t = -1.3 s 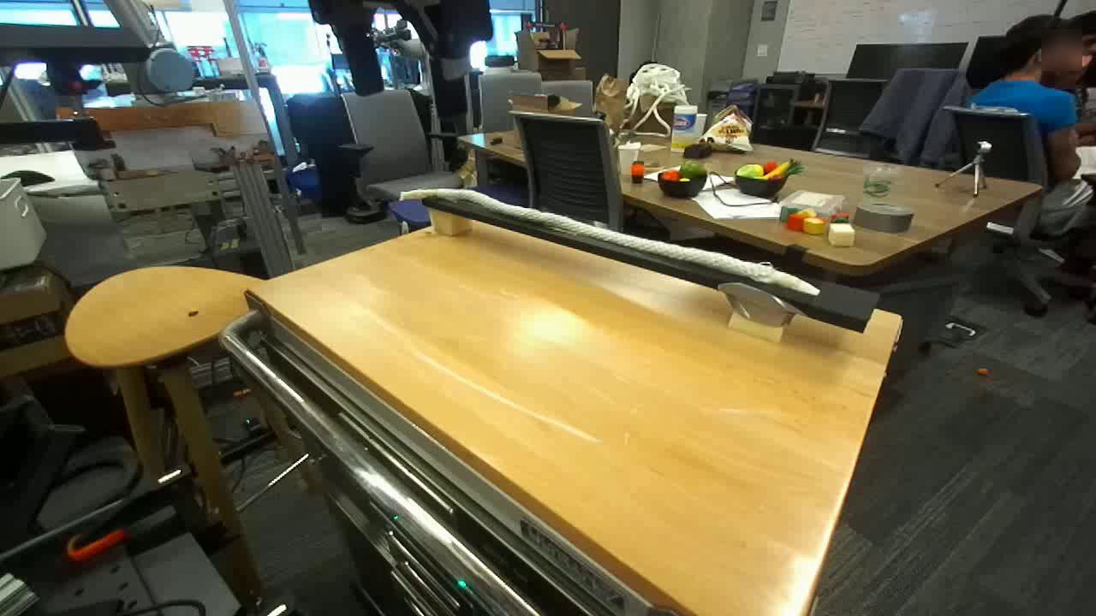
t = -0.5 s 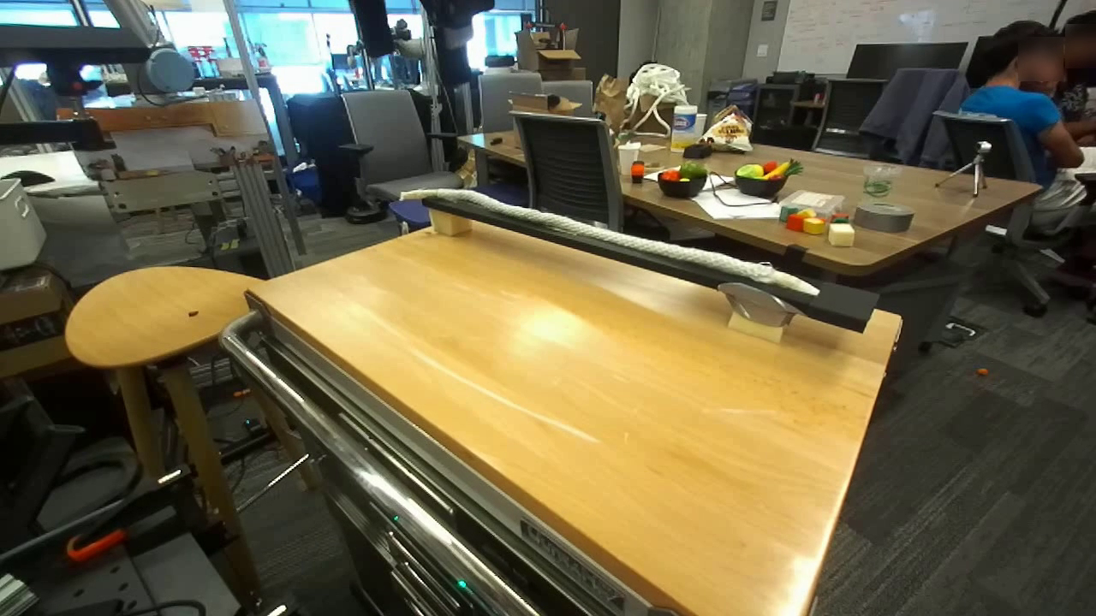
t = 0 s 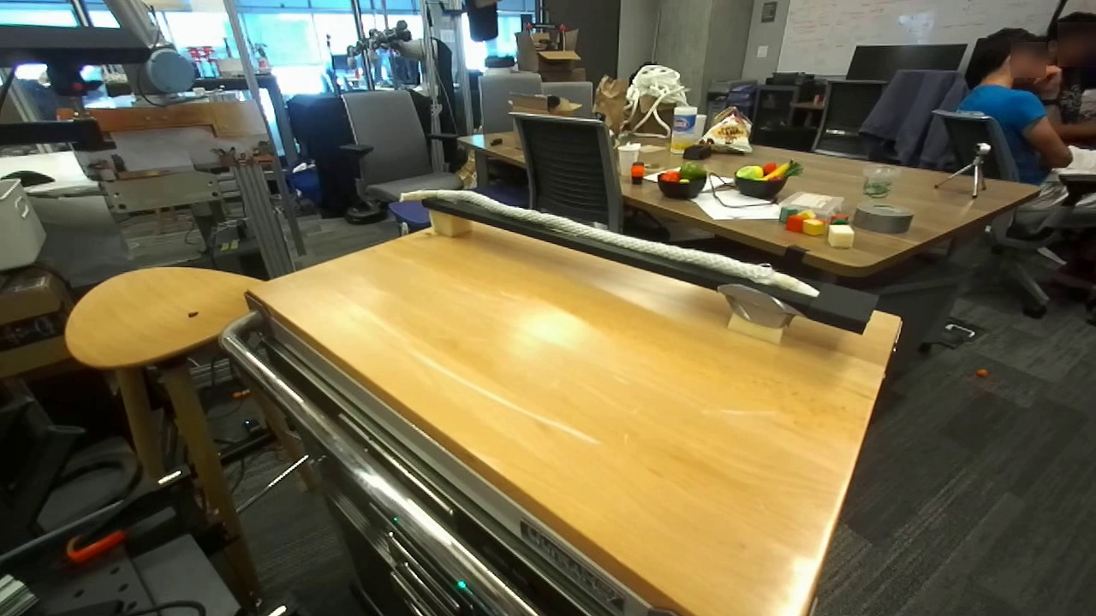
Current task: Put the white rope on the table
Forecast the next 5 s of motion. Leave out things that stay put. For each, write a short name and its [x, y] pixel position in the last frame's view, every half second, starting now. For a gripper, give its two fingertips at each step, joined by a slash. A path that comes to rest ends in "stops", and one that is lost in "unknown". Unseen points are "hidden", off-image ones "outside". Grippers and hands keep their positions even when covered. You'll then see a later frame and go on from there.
gripper: [484, 38]/outside [454, 124]/[427, 72] [434, 190]/[429, 137] [429, 189]/[436, 147] [457, 139]/[469, 104] [460, 155]/[472, 121] [469, 166]/[470, 139] [493, 180]/[495, 149] [498, 198]/[501, 168] [503, 210]/[510, 183] [499, 215]/[507, 195]

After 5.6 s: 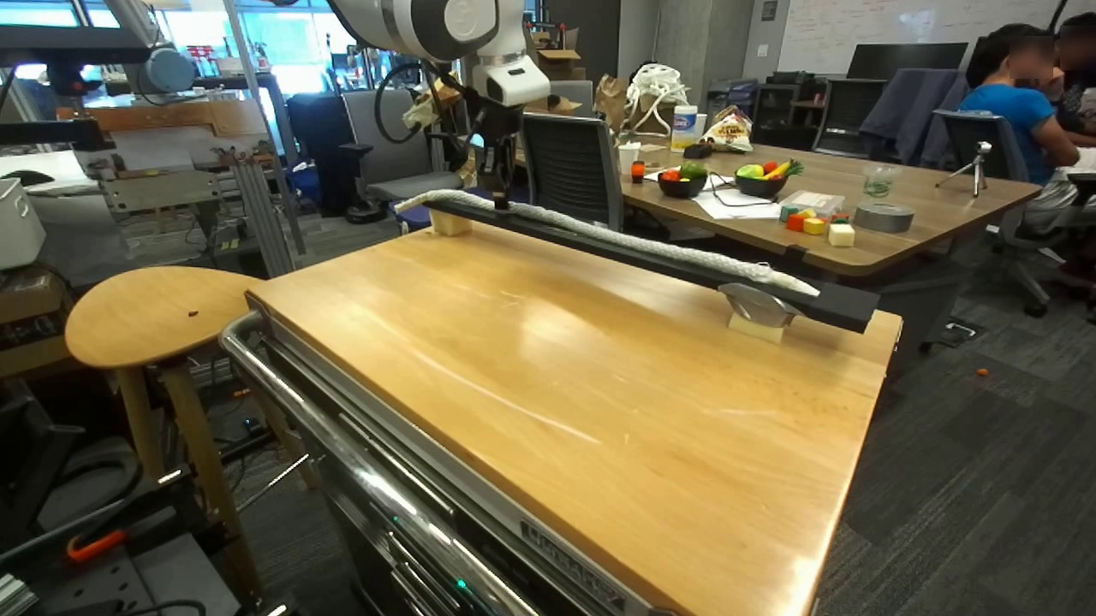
white rope: [605, 234] [574, 226] [548, 222] [550, 243] [551, 264] stops
gripper: [502, 209]/[503, 206] [466, 174]/[467, 172] [434, 200]/[436, 198] [441, 264]/[444, 260] [489, 210]/[498, 177] [577, 174]/[573, 119] [584, 182]/[585, 129] [711, 226]/[706, 185] [707, 235]/[701, 195] [708, 265]/[705, 236] [722, 270]/[722, 253]

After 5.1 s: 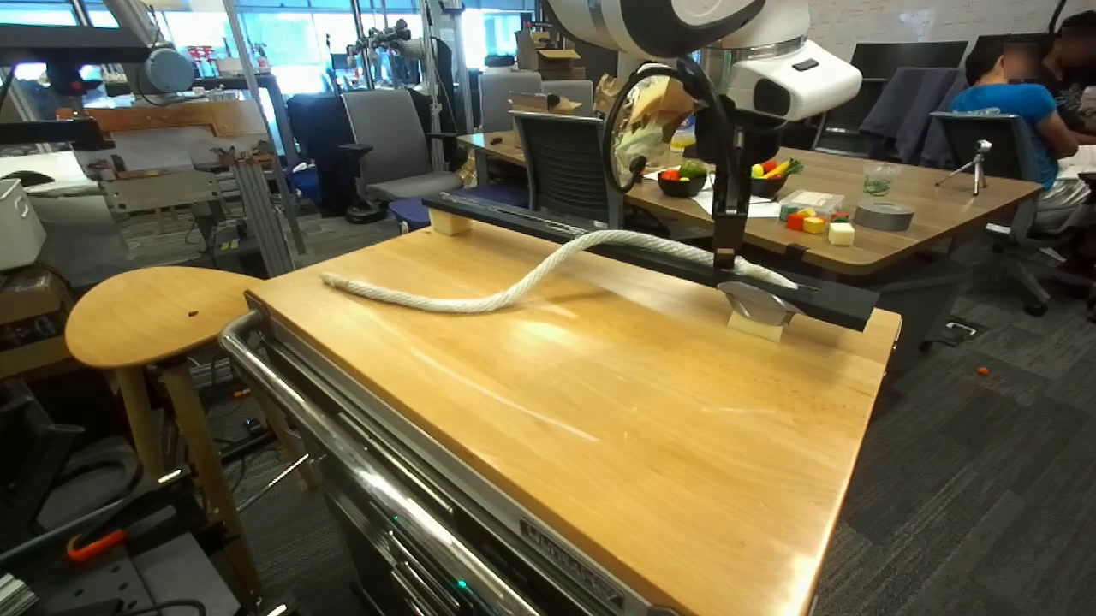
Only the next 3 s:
white rope: [551, 264] [556, 262] [560, 274] [564, 287] [563, 303] [556, 313] [562, 318]
gripper: [724, 270]/[724, 254] [736, 270]/[737, 267] [742, 266]/[742, 264] [729, 236]/[730, 233] [683, 283]/[683, 281] [630, 421]/[635, 412] [606, 438]/[635, 386]

